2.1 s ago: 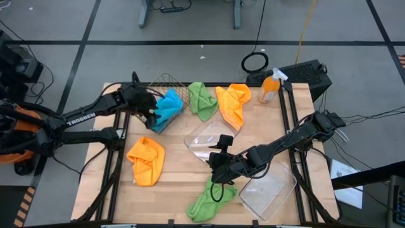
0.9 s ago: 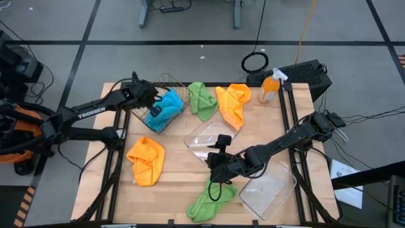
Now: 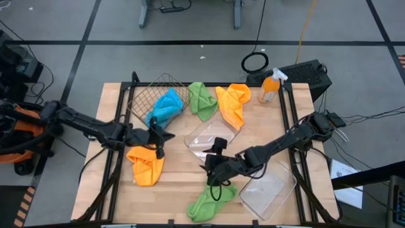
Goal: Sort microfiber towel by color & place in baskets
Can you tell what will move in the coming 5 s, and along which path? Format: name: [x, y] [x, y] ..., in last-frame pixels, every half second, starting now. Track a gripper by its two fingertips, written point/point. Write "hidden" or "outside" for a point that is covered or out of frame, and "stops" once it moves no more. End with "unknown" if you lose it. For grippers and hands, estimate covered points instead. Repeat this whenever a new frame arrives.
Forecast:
orange towel: [147, 161] [147, 161] [147, 161] [147, 161] [147, 161] [145, 159] [153, 167] [166, 177] [173, 180] [173, 185] [173, 190]
robot's left gripper: [175, 136]/[175, 136] [173, 152]/[173, 152] [172, 163]/[172, 163] [164, 169]/[163, 179] [153, 160]/[154, 175] [146, 151]/[149, 167] [150, 164]/[152, 173] [164, 175]/[164, 176] [172, 179]/[172, 180] [173, 184]/[173, 185] [173, 188]/[173, 189]
robot's right gripper: [200, 165]/[202, 152] [197, 169]/[201, 157] [198, 190]/[201, 177] [201, 194]/[203, 181] [200, 191]/[201, 177] [200, 192]/[202, 178] [200, 192]/[202, 178] [200, 191]/[201, 178] [192, 194]/[194, 180] [185, 195]/[188, 175] [178, 198]/[178, 179]

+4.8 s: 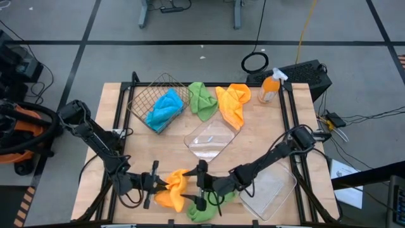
orange towel: [172, 191] [174, 190] [175, 189] [177, 188] [179, 187] [179, 184] [180, 184] [181, 185] [182, 185] [195, 166] [208, 128]
robot's left gripper: [173, 188]/[173, 189] [174, 187]/[174, 188] [179, 184]/[179, 185] [176, 179]/[173, 192] [170, 181]/[168, 195] [177, 185]/[176, 195] [179, 187]/[179, 189] [183, 186]/[182, 189] [182, 186]/[181, 194] [170, 173]/[172, 189] [180, 159]/[183, 174]
robot's right gripper: [180, 195]/[183, 176] [176, 196]/[176, 178] [177, 193]/[176, 187] [180, 191]/[180, 190] [182, 187]/[182, 186] [180, 186]/[180, 182] [180, 195]/[180, 182] [180, 197]/[180, 183] [181, 191]/[180, 190] [193, 173]/[193, 171] [211, 129]/[212, 127]

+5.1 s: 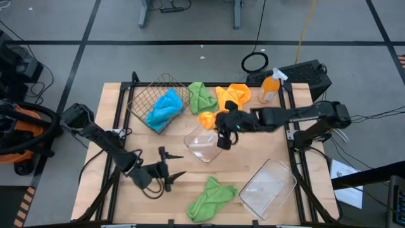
orange towel: [210, 120] [213, 128] [215, 130] [218, 128] [221, 124] [221, 125] [220, 129] [218, 131] stops
robot's left gripper: [184, 158]/[186, 172] [186, 149]/[187, 162] [187, 150]/[188, 163] [188, 153]/[188, 167] [188, 155]/[188, 169] [188, 155]/[188, 169] [188, 155]/[187, 169] [188, 155]/[188, 168] [191, 146]/[192, 159] [202, 127]/[203, 139] [202, 127]/[202, 138]
robot's right gripper: [211, 127]/[211, 125] [209, 131]/[210, 129] [211, 135]/[213, 130] [212, 133]/[216, 125] [217, 129]/[220, 121] [216, 130]/[220, 122] [216, 133]/[221, 121] [223, 118]/[230, 105] [230, 100]/[238, 90] [236, 99]/[244, 90] [234, 100]/[243, 92]

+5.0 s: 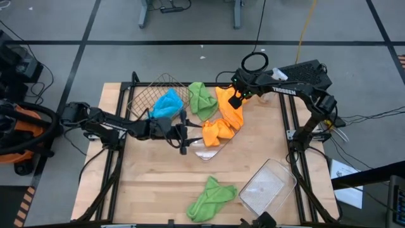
orange towel: [232, 103] [232, 104] [234, 105] [235, 107] [235, 109] [236, 111] [235, 111] [236, 112] [236, 112] [237, 111] [238, 109]
robot's left gripper: [202, 127]/[202, 138] [202, 135]/[201, 145] [200, 140]/[198, 150] [200, 142]/[198, 152] [200, 144]/[197, 154] [199, 145]/[197, 155] [199, 149]/[196, 159] stops
robot's right gripper: [234, 100]/[243, 92] [231, 102]/[239, 93] [231, 102]/[240, 94] [234, 102]/[240, 96] [236, 100]/[237, 100] [235, 105]/[236, 104] [233, 104]/[241, 97] [235, 105]/[243, 99] [235, 105]/[240, 99] stops

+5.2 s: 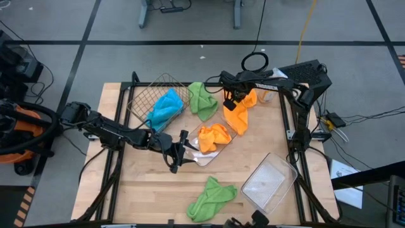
orange towel: [239, 108] [228, 95] [211, 119] [205, 125] [198, 131] [192, 135] [191, 139] [191, 145] [190, 148] stops
robot's left gripper: [198, 151]/[195, 161] [199, 148]/[197, 159] [197, 138]/[199, 149] [185, 123]/[193, 141] [188, 125]/[191, 132] [185, 130]/[185, 131] [186, 135]/[187, 137] [187, 140]/[187, 141] [188, 146]/[188, 147] [187, 144]/[188, 146] [185, 145]/[186, 157]
robot's right gripper: [238, 98]/[238, 98] [231, 88]/[231, 88] [219, 101]/[219, 101] [202, 120]/[202, 120] [198, 125]/[198, 125] [208, 140]/[211, 132] [196, 156]/[200, 139] [192, 144]/[197, 129] [192, 152]/[194, 140] [194, 150]/[194, 149] [198, 150]/[198, 150]

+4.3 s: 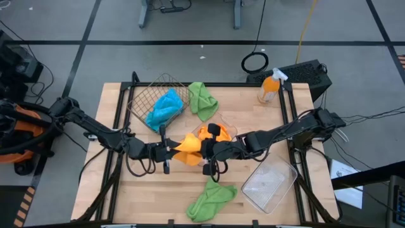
orange towel: [190, 149] [191, 151] [192, 152] [192, 153] [191, 154] [191, 157] [193, 156] [193, 156] [194, 157] [193, 160] [192, 160]
robot's left gripper: [188, 146]/[188, 147] [186, 143]/[187, 151] [184, 149]/[185, 161] [186, 155]/[186, 163] [189, 151]/[189, 151] [190, 152]/[190, 153] [189, 147]/[189, 148] [187, 146]/[187, 155] [177, 140]/[178, 160] [183, 146]/[184, 168] [191, 151]/[192, 159]
robot's right gripper: [193, 149]/[193, 147] [196, 150]/[196, 150] [198, 150]/[198, 150] [196, 143]/[196, 143] [193, 153]/[194, 148] [192, 165]/[193, 151] [195, 156]/[195, 155] [196, 154]/[196, 153] [199, 155]/[199, 155] [196, 158]/[196, 158] [194, 161]/[194, 160]

